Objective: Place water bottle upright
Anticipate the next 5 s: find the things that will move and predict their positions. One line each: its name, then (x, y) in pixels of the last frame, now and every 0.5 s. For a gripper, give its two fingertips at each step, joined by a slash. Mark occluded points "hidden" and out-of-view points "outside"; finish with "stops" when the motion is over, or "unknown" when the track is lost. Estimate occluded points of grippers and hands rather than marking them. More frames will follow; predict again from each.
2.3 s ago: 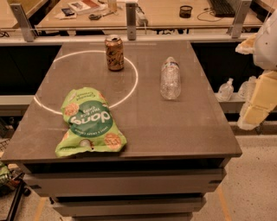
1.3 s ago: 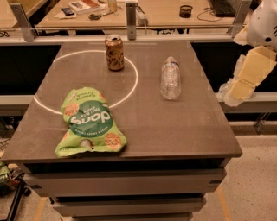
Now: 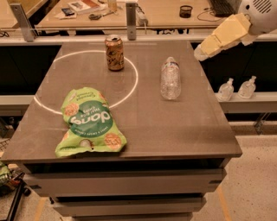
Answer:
robot gripper: (198, 57)/(245, 43) (194, 58)/(242, 46) (184, 60)/(238, 53) (173, 61)/(232, 57) (167, 63)/(226, 61) (161, 65)/(217, 64) (155, 65)/(210, 66) (151, 66)/(204, 67) (148, 66)/(202, 69) (147, 67)/(201, 72) (150, 69)/(195, 72)

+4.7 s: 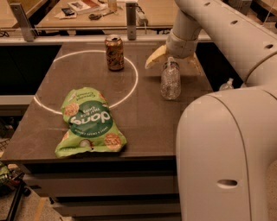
clear plastic water bottle: (171, 79) (171, 78) (172, 77) (173, 73) (174, 64) (176, 56) (181, 51) (179, 51) (174, 51) (169, 51) (166, 54)
robot gripper: (147, 67)/(200, 73) (151, 69)/(193, 72) (156, 71)/(185, 70) (159, 70)/(179, 66) (159, 62)/(176, 57) (160, 55)/(175, 48) (165, 50)/(176, 42) (163, 51)/(174, 43) (160, 50)/(170, 41) (156, 49)/(166, 39) (155, 52)/(164, 41)

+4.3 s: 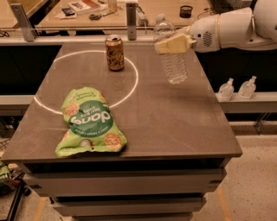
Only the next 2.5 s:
clear plastic water bottle: (170, 50) (167, 53) (164, 56) (162, 59) stops
robot gripper: (157, 48)/(167, 38) (155, 51)/(165, 41) (153, 54)/(163, 43) (152, 57)/(162, 46) stops

